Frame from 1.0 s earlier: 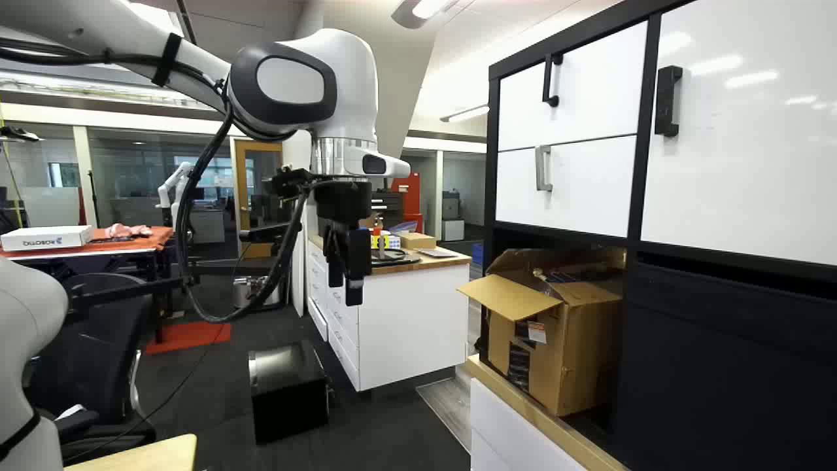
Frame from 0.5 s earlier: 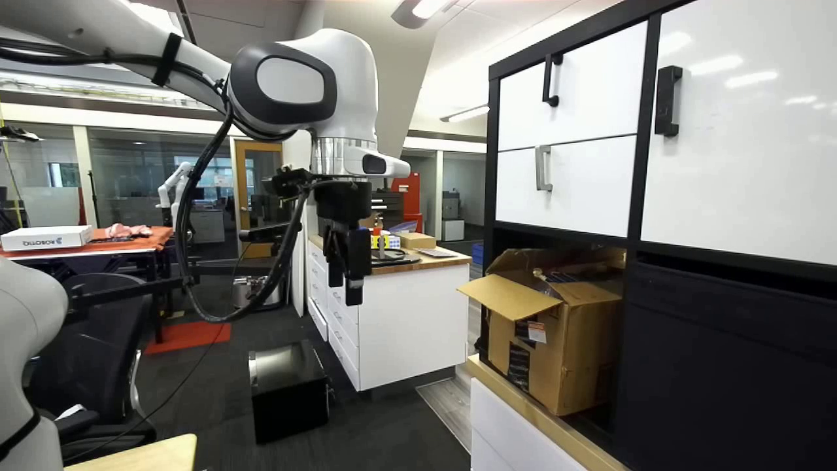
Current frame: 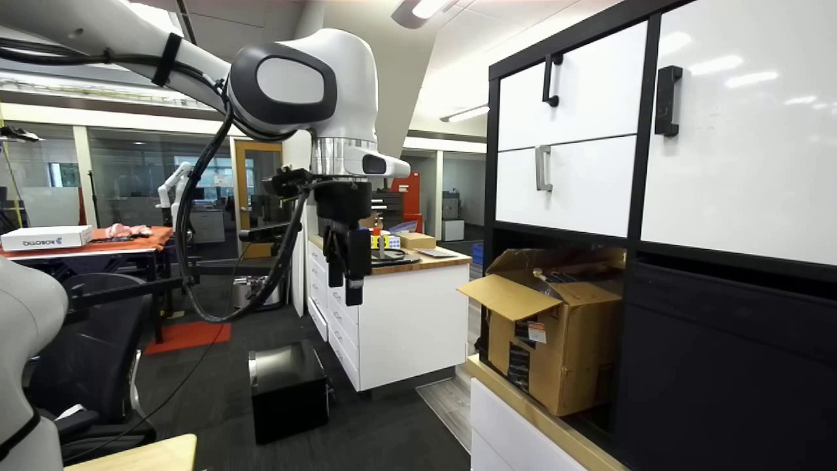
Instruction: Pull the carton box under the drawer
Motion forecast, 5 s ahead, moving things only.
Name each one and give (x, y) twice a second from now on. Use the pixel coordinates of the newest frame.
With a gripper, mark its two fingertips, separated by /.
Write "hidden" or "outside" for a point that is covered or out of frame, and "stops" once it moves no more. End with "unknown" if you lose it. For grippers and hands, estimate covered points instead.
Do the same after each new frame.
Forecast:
gripper: (355, 303)/(338, 287) (355, 303)/(338, 287) (376, 299)/(355, 285) (423, 303)/(393, 292) (470, 290)/(431, 285) (503, 266)/(458, 271) (512, 264)/(470, 275) (512, 266)/(474, 281) (501, 280)/(466, 294) (503, 286)/(470, 302) (515, 266)/(485, 287)

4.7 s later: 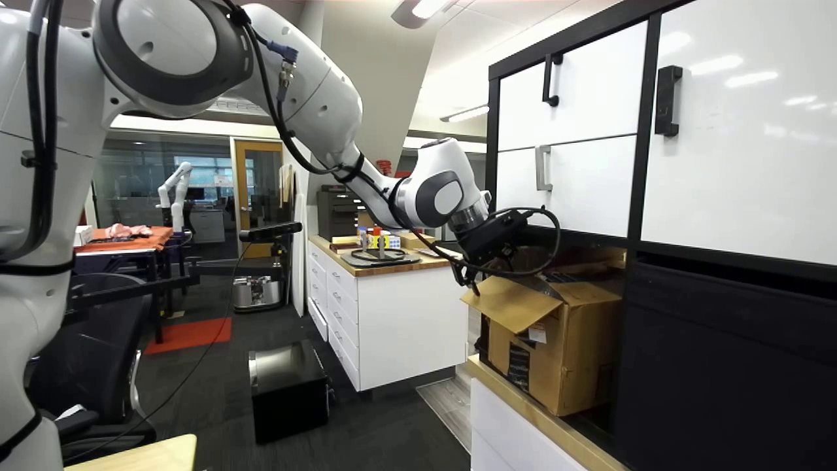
brown cardboard box: (552, 327) (553, 327) (554, 327) (555, 327) (554, 329) (549, 332) (539, 336) (529, 339) (521, 343) stops
gripper: (508, 273)/(478, 293) (516, 272)/(488, 293) (517, 289)/(495, 304) (513, 296)/(505, 303) (506, 299)/(501, 303) (495, 303)/(490, 306) (470, 306)/(465, 310) (453, 312)/(447, 315) (441, 313)/(432, 317) (450, 293)/(423, 306) (456, 264)/(416, 281)

